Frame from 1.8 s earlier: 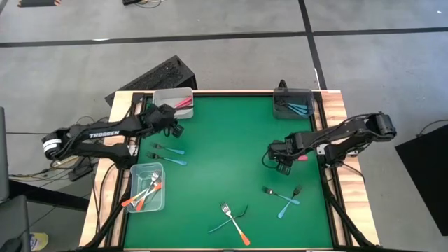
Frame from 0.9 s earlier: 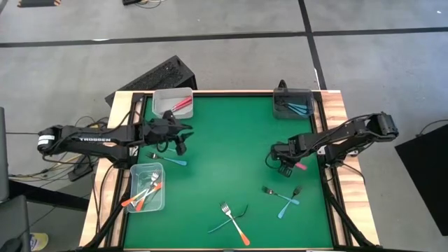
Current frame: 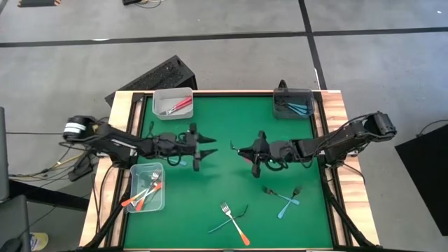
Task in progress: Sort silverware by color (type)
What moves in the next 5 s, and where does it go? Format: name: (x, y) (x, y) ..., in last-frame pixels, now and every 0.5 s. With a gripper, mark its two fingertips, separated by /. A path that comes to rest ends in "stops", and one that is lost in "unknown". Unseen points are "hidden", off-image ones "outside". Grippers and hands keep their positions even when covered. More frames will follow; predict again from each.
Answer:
pink-handled fork: (241, 153) (240, 163) (238, 167) (235, 170) (238, 172) (243, 174) (246, 175) (242, 166) hidden (174, 106) hidden
robot's left gripper: (216, 141)/(217, 149) (236, 156)/(234, 166) (234, 161)/(234, 162) (234, 161)/(234, 161) (232, 154)/(232, 154) (238, 159)/(236, 167) (239, 162)/(236, 168) (234, 163)/(234, 164) (218, 143)/(218, 144) (176, 113)/(176, 113) (161, 106)/(161, 107)
robot's right gripper: (238, 153)/(239, 151) (239, 164)/(239, 162) (238, 166)/(238, 163) (238, 164)/(238, 160) (241, 155)/(243, 152) (243, 158)/(245, 154) (248, 162)/(250, 158) stops

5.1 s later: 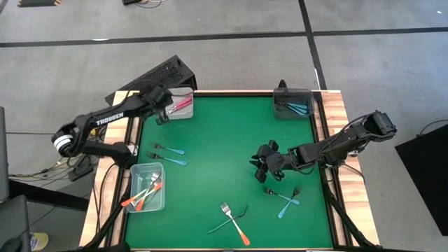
blue-handled black fork: (169, 149) (169, 149) (169, 149) (169, 149) (169, 149) (169, 149) (170, 148) hidden (218, 140) (227, 141) (230, 141)
robot's left gripper: (158, 102)/(159, 103) (154, 96)/(158, 102) (176, 127)/(178, 134) (170, 139)/(172, 146) (168, 142)/(169, 149) (166, 144)/(167, 151) (169, 149)/(169, 150) (189, 138)/(189, 138) (220, 137)/(220, 137) (227, 140)/(227, 140) (230, 144)/(230, 144)
robot's right gripper: (249, 162)/(251, 158) (249, 160)/(251, 156) (246, 156)/(249, 152) (245, 157)/(247, 153) (249, 158)/(251, 154) (249, 159)/(251, 155) (250, 160)/(252, 157) (242, 159)/(244, 156) (230, 155)/(233, 149) (228, 144)/(231, 137) (230, 139)/(230, 139)

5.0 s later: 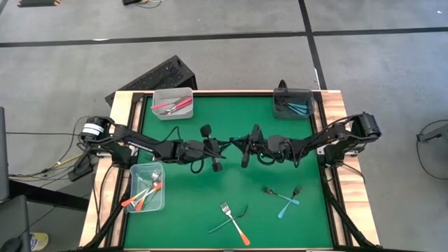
blue-handled black fork: (230, 141) (252, 133) hidden hidden hidden hidden (293, 106) stops
blue-handled black fork: (167, 160) (167, 160) (167, 160) (167, 160) (167, 160) hidden hidden hidden (168, 160) (184, 152) (203, 143)
robot's left gripper: (230, 144)/(230, 144) (228, 147)/(228, 151) (226, 149)/(227, 153) (225, 147)/(226, 150) (224, 147)/(225, 150) (220, 148)/(221, 152) (198, 152)/(199, 156) (174, 159)/(175, 162) (167, 158)/(168, 161) (178, 154)/(178, 155) (206, 142)/(206, 142)
robot's right gripper: (230, 139)/(230, 139) (247, 130)/(247, 130) (276, 105)/(276, 105) (287, 96)/(292, 93) (278, 102)/(285, 96) (270, 118)/(275, 114) (250, 145)/(254, 139) (247, 154)/(250, 147) (247, 153)/(250, 147) (247, 155)/(250, 149) (239, 156)/(242, 150)

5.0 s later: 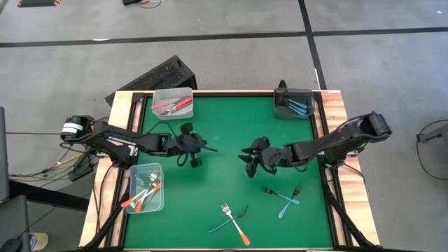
blue-handled black fork: (203, 143) (218, 149) (225, 151) (228, 154) (228, 155) hidden hidden hidden hidden hidden (289, 108)
robot's left gripper: (206, 142)/(206, 142) (221, 149)/(221, 149) (226, 150)/(226, 150) (229, 154)/(229, 154) (228, 152)/(228, 153) (226, 149)/(227, 152) stops
robot's right gripper: (239, 156)/(242, 150) (230, 151)/(233, 146) (228, 151)/(231, 144) (228, 151)/(230, 146) (228, 152)/(228, 152) (261, 119)/(261, 119) (286, 98)/(286, 98) (287, 99)/(292, 94) (275, 110)/(279, 106) (267, 151)/(270, 147) (271, 184)/(273, 178)

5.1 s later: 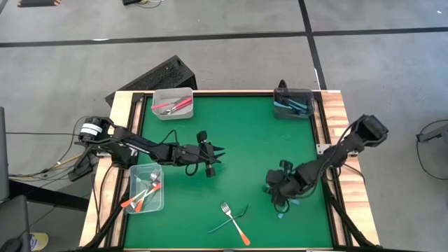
blue-handled black fork: (281, 196) (281, 196) (281, 195) (273, 180) (263, 162) (255, 154) (251, 150) (250, 148) stops
robot's left gripper: (224, 150)/(225, 153) (224, 148)/(225, 151) (224, 148)/(225, 151) (227, 150)/(227, 153) (228, 144)/(230, 150) (229, 140)/(232, 150) (230, 138)/(233, 148) (232, 135)/(235, 145) (232, 135)/(233, 138) (232, 137)/(232, 137) (234, 145)/(234, 145)
robot's right gripper: (271, 188)/(273, 181) (275, 200)/(277, 193) (276, 191)/(276, 190) (268, 177)/(268, 177) (257, 159)/(257, 159) (249, 149)/(249, 149) (245, 145)/(245, 145) (241, 143)/(241, 143) (241, 143)/(241, 143) (240, 145)/(241, 142) (236, 150)/(238, 146)

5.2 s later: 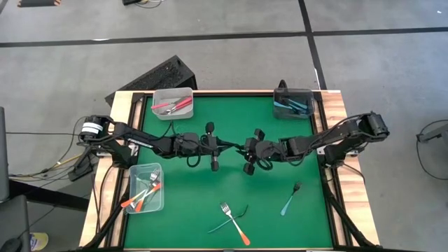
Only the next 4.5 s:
blue-handled black fork: (247, 150) (246, 150) (246, 149) (272, 116) hidden hidden hidden (291, 105) stops
robot's left gripper: (233, 145)/(233, 145) (233, 146)/(233, 146) (232, 145)/(232, 145) (225, 137)/(226, 141) stops
robot's right gripper: (236, 150)/(237, 147) (236, 152)/(237, 149) (239, 149)/(239, 148) (268, 116)/(268, 116) (284, 102)/(284, 102) (285, 101)/(287, 98) (280, 114)/(284, 110) (276, 146)/(278, 142) (286, 175)/(290, 168) (291, 190)/(296, 185)

